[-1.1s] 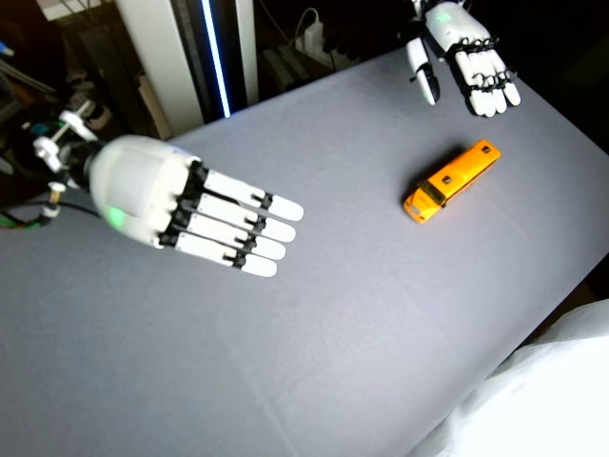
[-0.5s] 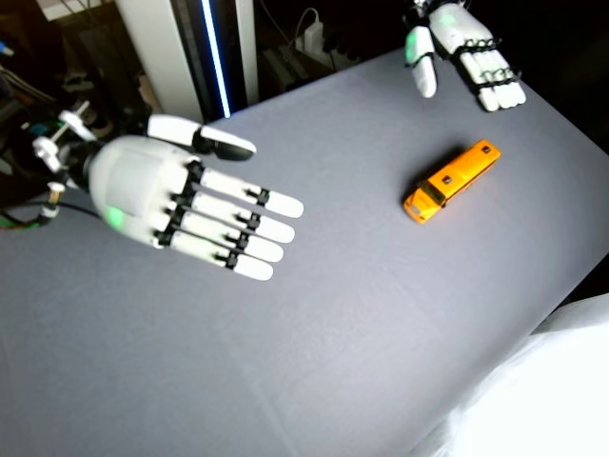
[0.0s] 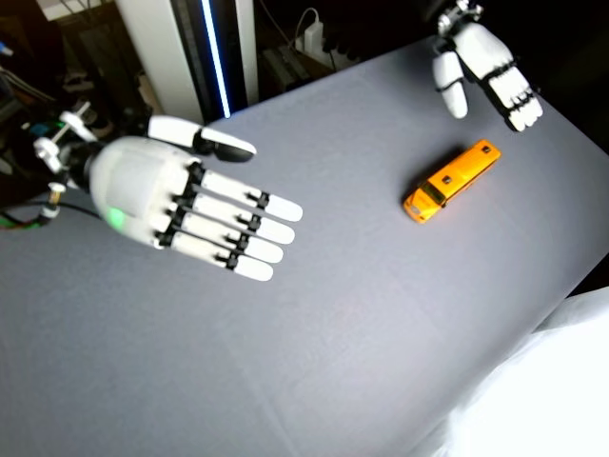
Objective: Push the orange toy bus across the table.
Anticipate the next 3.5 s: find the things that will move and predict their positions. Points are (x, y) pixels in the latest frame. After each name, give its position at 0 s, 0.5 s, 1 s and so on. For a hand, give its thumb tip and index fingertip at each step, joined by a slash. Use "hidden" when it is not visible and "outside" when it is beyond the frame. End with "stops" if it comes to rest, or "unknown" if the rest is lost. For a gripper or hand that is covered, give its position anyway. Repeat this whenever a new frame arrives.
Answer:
orange toy bus: (452, 181) (452, 181) (445, 186) (403, 218) (357, 255) (314, 288) (275, 319) (235, 351)
left robot hand: (252, 153)/(299, 214) (255, 152)/(303, 211) (256, 155)/(304, 212) (255, 159)/(303, 215) (253, 158)/(300, 213) (252, 152)/(300, 207) (253, 145)/(303, 200) (254, 138)/(305, 193)
right robot hand: (461, 115)/(519, 129) (454, 128)/(503, 147) (436, 135)/(492, 155) (418, 144)/(468, 169) (420, 115)/(481, 135) (423, 92)/(495, 107) (421, 87)/(496, 101) (420, 82)/(497, 95)

